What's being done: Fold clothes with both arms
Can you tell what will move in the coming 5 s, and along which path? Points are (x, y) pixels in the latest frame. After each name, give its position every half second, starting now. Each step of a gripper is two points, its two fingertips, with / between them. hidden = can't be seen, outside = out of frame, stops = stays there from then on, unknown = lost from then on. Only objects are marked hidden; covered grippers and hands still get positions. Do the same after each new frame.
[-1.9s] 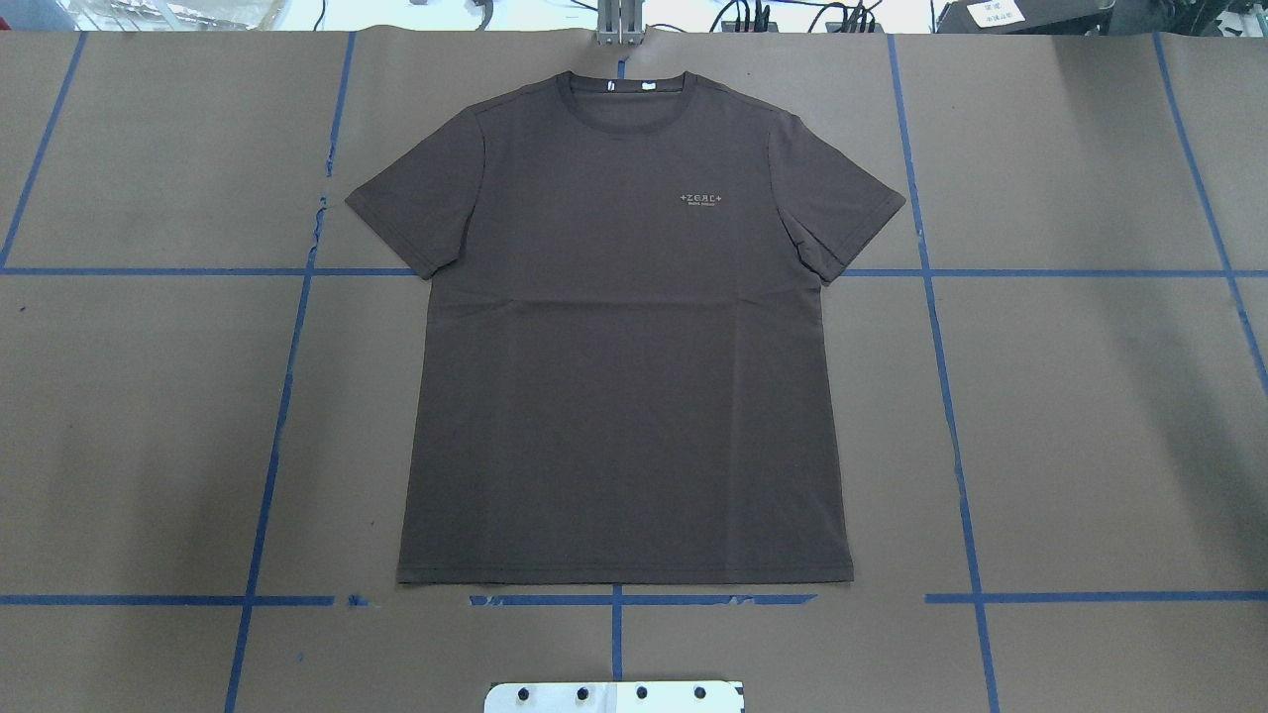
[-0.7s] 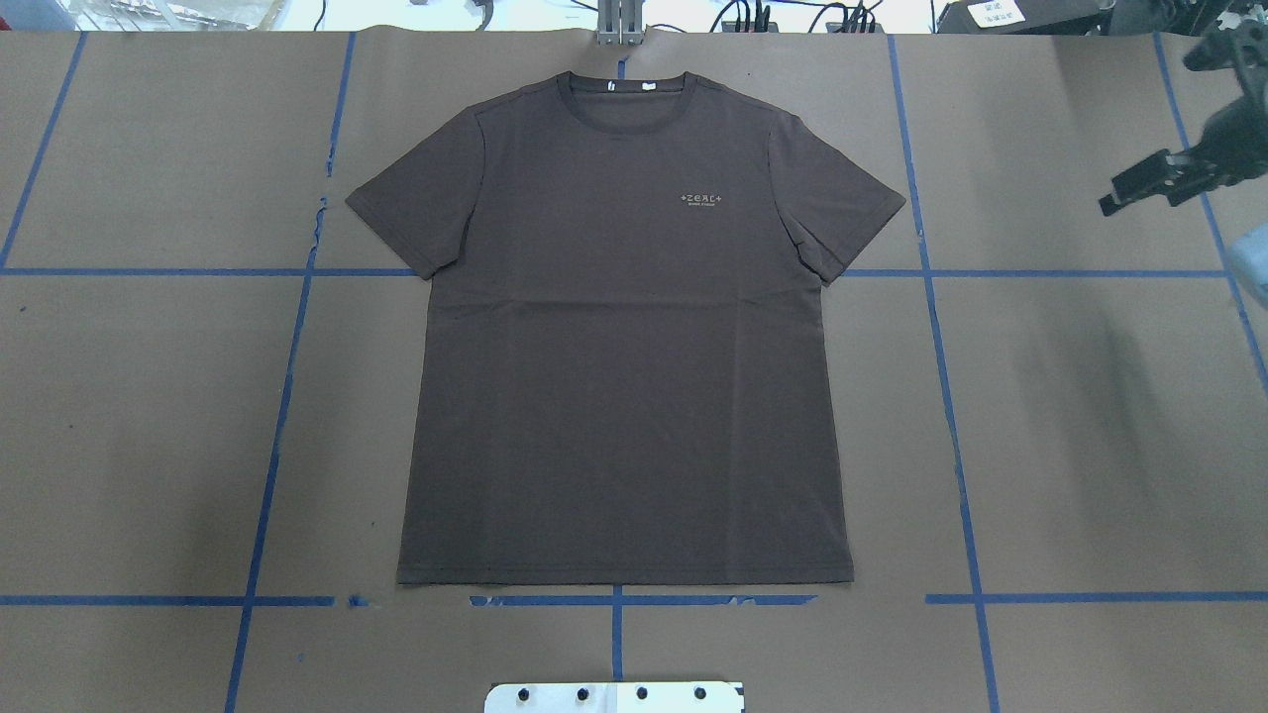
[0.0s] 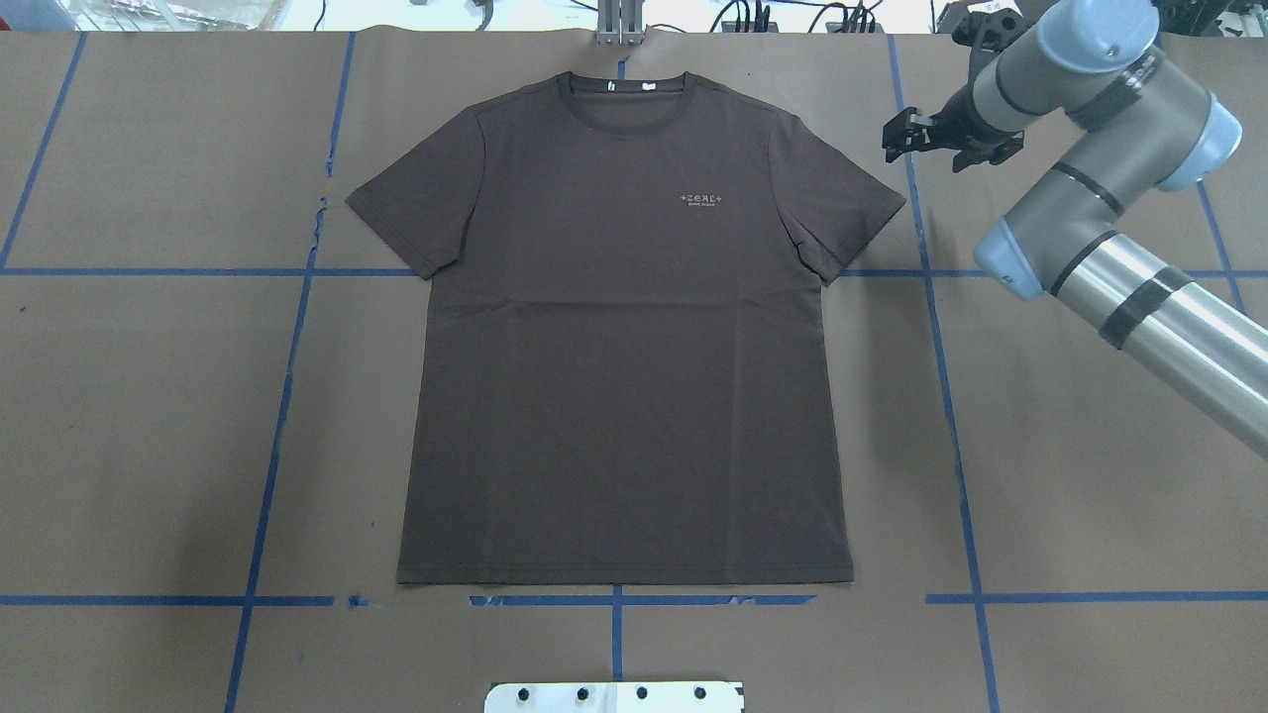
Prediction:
robot's left gripper: outside outside outside outside outside outside outside outside/(9, 219) (191, 179)/(260, 166) (306, 200)/(371, 187) (327, 199)/(383, 189)
robot's right gripper: (887, 159)/(948, 168) (859, 179)/(909, 193) (867, 188)/(909, 200) (870, 190)/(906, 200) (875, 190)/(877, 190) (787, 170)/(788, 170) (706, 168)/(712, 170) (678, 153)/(728, 176) (762, 159)/(824, 192) (815, 168)/(877, 202) (819, 170)/(880, 204)

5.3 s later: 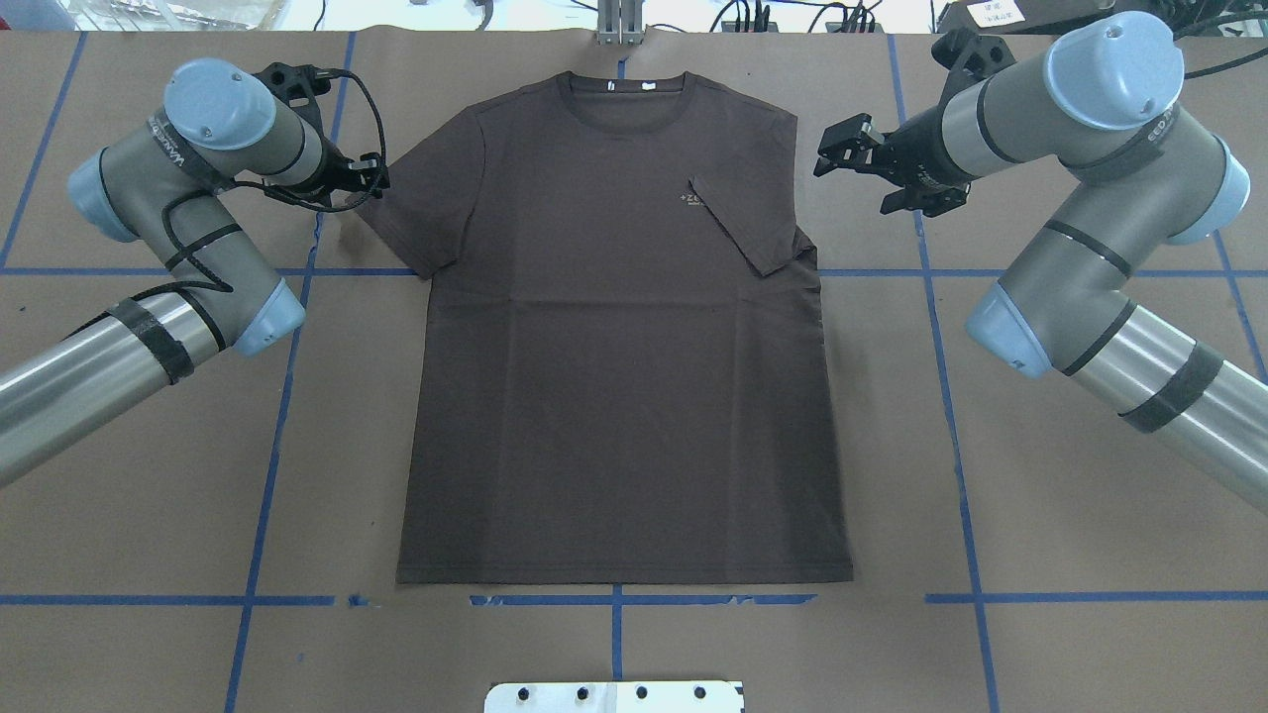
robot's left gripper: (332, 202)/(380, 194) (350, 201)/(368, 198) (400, 174)/(401, 174) (498, 183)/(499, 183) (528, 205)/(551, 197) (531, 291)/(580, 272) (525, 308)/(574, 289) (521, 312)/(570, 292) (518, 320)/(568, 300) (508, 347)/(559, 324) (434, 487)/(479, 464)
robot's right gripper: (818, 171)/(880, 205) (820, 172)/(881, 207) (822, 175)/(884, 210) (821, 183)/(882, 216) (794, 209)/(855, 244) (785, 424)/(847, 459) (802, 543)/(860, 577) (814, 552)/(863, 580) (826, 561)/(839, 568) (827, 561)/(828, 562) (819, 559)/(820, 560)

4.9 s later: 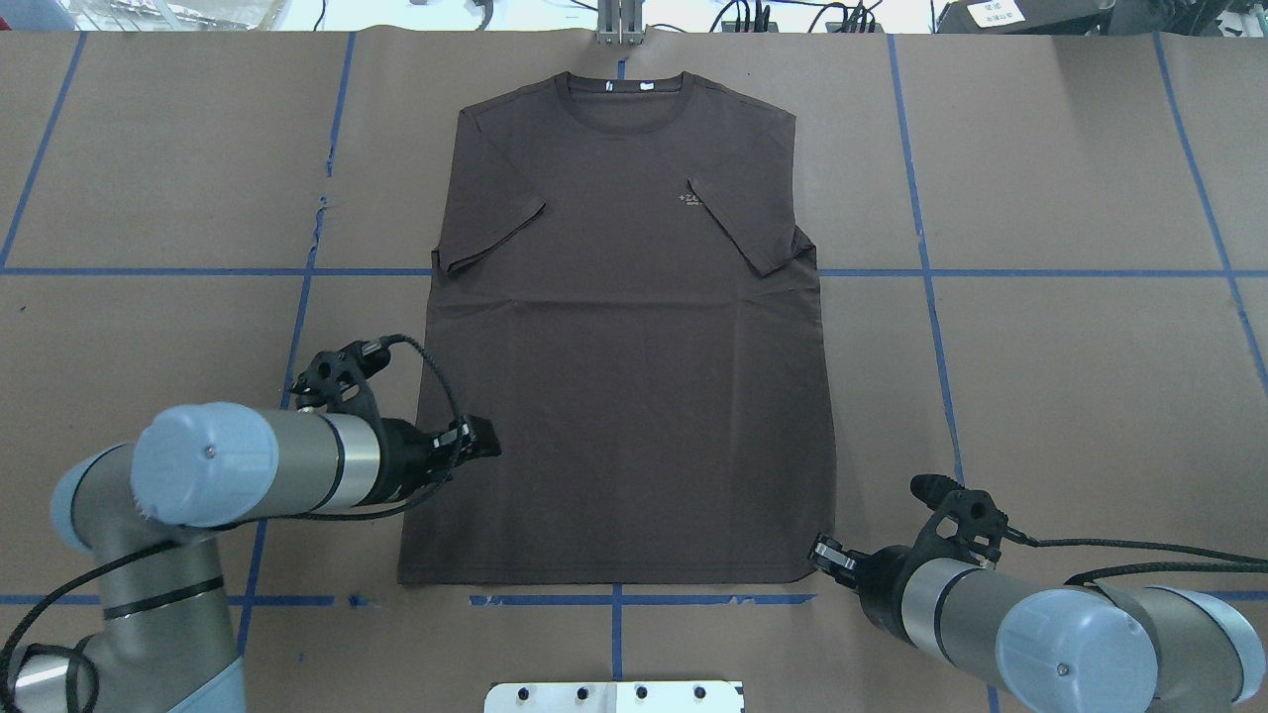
robot's left gripper: (456, 464)/(503, 441) (399, 537)/(444, 517) (396, 563)/(439, 545) (392, 583)/(432, 566) (410, 594)/(426, 586) (428, 603)/(428, 603) (414, 623)/(422, 619) (391, 610)/(425, 593) (390, 586)/(426, 571) stops

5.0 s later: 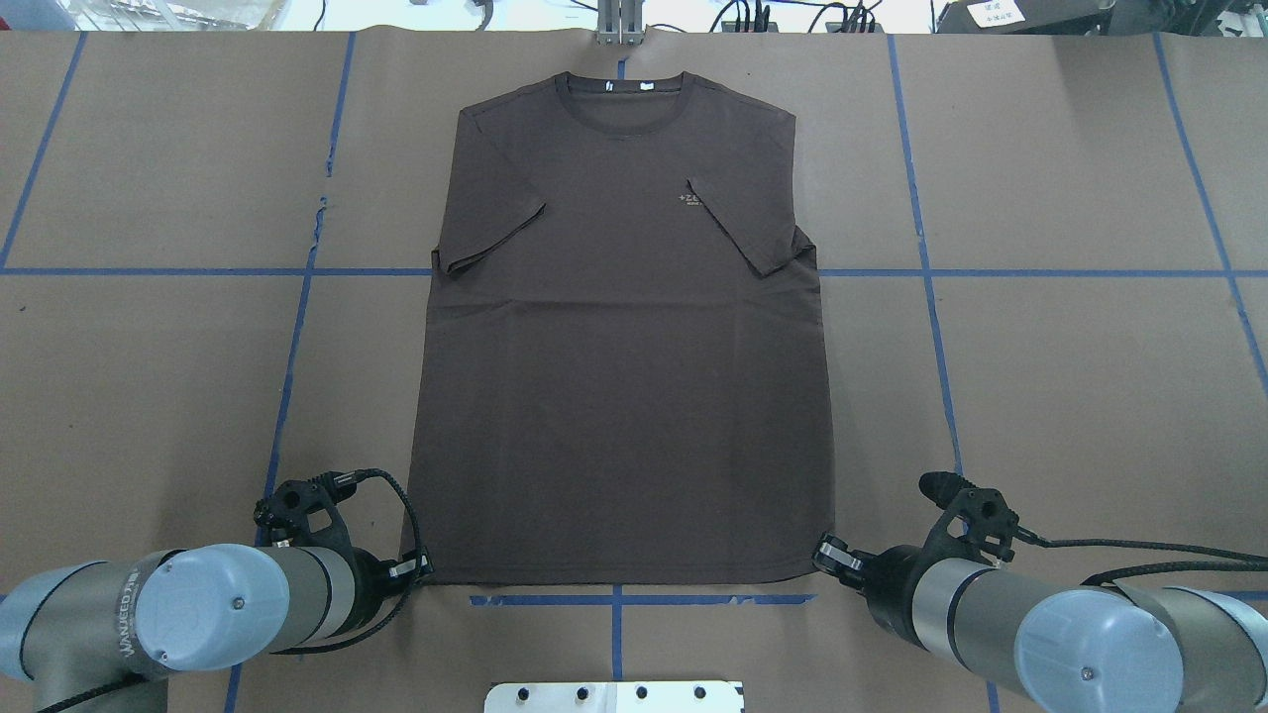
dark brown t-shirt: (624, 337) (624, 337) (624, 344) (624, 372) (624, 324) (621, 283) (618, 241) stops
robot's left gripper: (389, 589)/(423, 574) (410, 578)/(412, 577) (416, 580)/(417, 579) (406, 613)/(407, 613) (427, 457)/(428, 457) (410, 250)/(411, 250) (416, 162)/(417, 161) (432, 133)/(435, 132) (407, 121)/(430, 115) (392, 150)/(420, 142) (395, 156)/(422, 148)
robot's right gripper: (821, 560)/(822, 560) (822, 560)/(824, 561) (823, 564)/(825, 565) (853, 575)/(855, 576) (832, 435)/(833, 437) (821, 278)/(822, 278) (814, 194)/(816, 195) (796, 170)/(798, 170) (772, 144)/(792, 154) (768, 221)/(822, 256) (789, 280)/(838, 318)

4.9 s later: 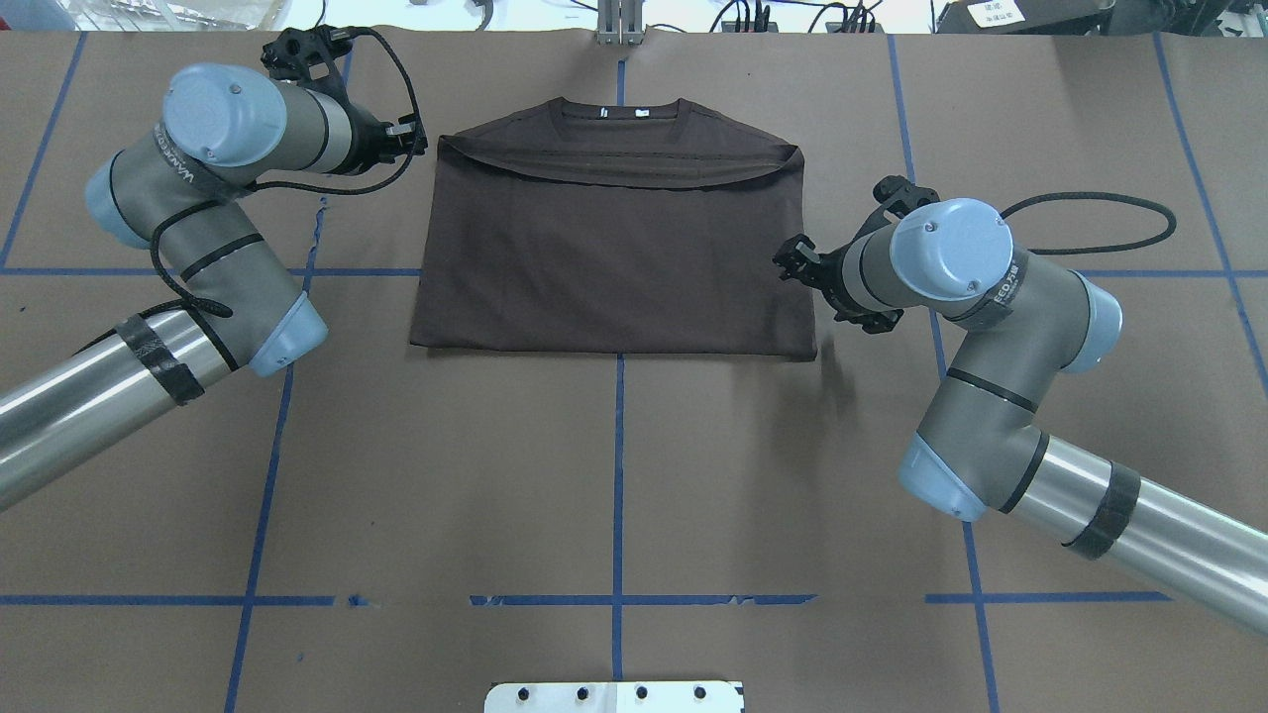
dark brown t-shirt: (616, 236) (616, 236) (616, 236) (621, 241) (650, 284) (719, 409) (733, 488) stops
robot's left gripper: (394, 156)/(421, 148) (397, 153)/(425, 145) (399, 150)/(426, 142) (401, 145)/(429, 137) (407, 140)/(435, 130) (406, 202)/(439, 184) (424, 283)/(459, 260) (475, 394)/(512, 372) (483, 437)/(519, 418) (484, 442)/(516, 426) (496, 432)/(497, 432)
robot's right gripper: (786, 274)/(838, 312) (792, 297)/(836, 332) (789, 315)/(822, 340) (801, 331)/(802, 332) (842, 380)/(843, 381) (833, 617)/(834, 618) (815, 709)/outside (792, 556)/(866, 616) (787, 512)/(859, 574) (785, 511)/(857, 572) (775, 509)/(846, 570)

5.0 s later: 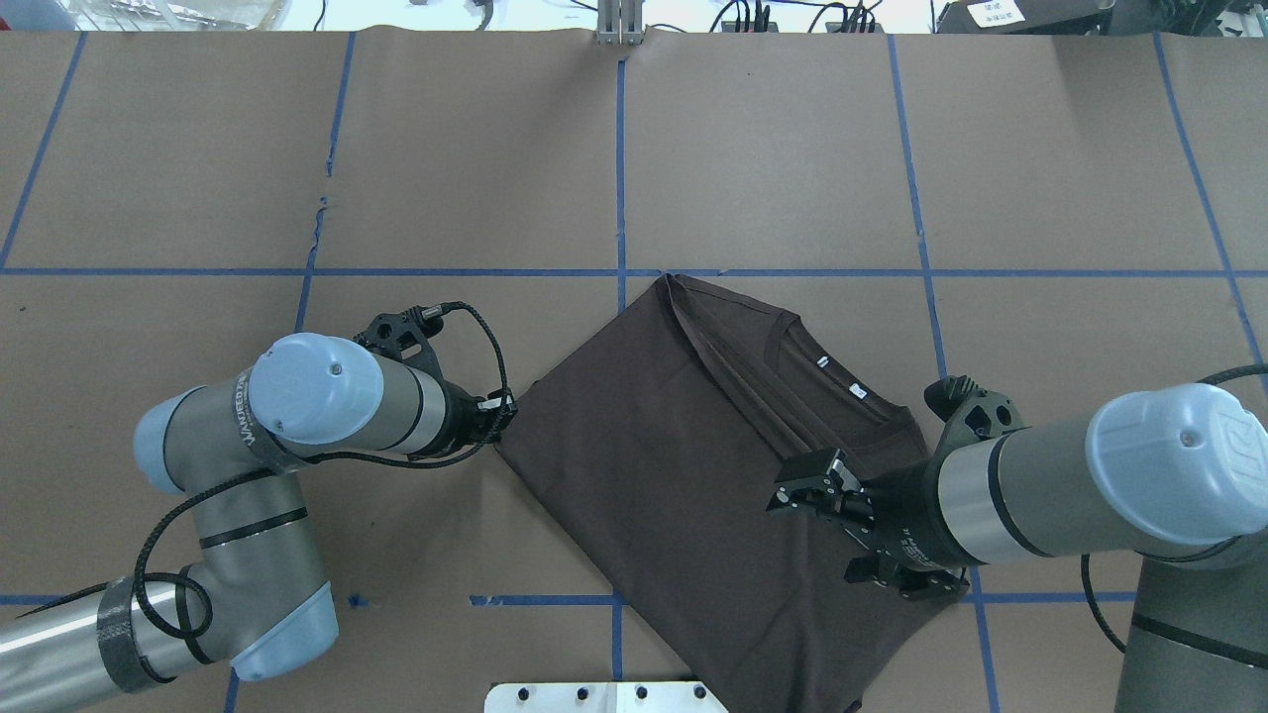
dark brown t-shirt: (733, 491) (684, 432) (645, 361) stops
robot's left gripper: (496, 429)/(497, 428) (507, 271)/(508, 271) (531, 163)/(533, 162) (486, 210)/(518, 193) (465, 229)/(500, 211) stops
robot's right gripper: (773, 508)/(845, 570) (744, 499)/(815, 560) (731, 460)/(796, 519) (693, 439)/(761, 482) (692, 474)/(766, 495) (716, 502)/(792, 511) (774, 515)/(852, 519) (743, 504)/(816, 525) (727, 507)/(766, 535) (731, 515)/(748, 528) (735, 518)/(738, 521)

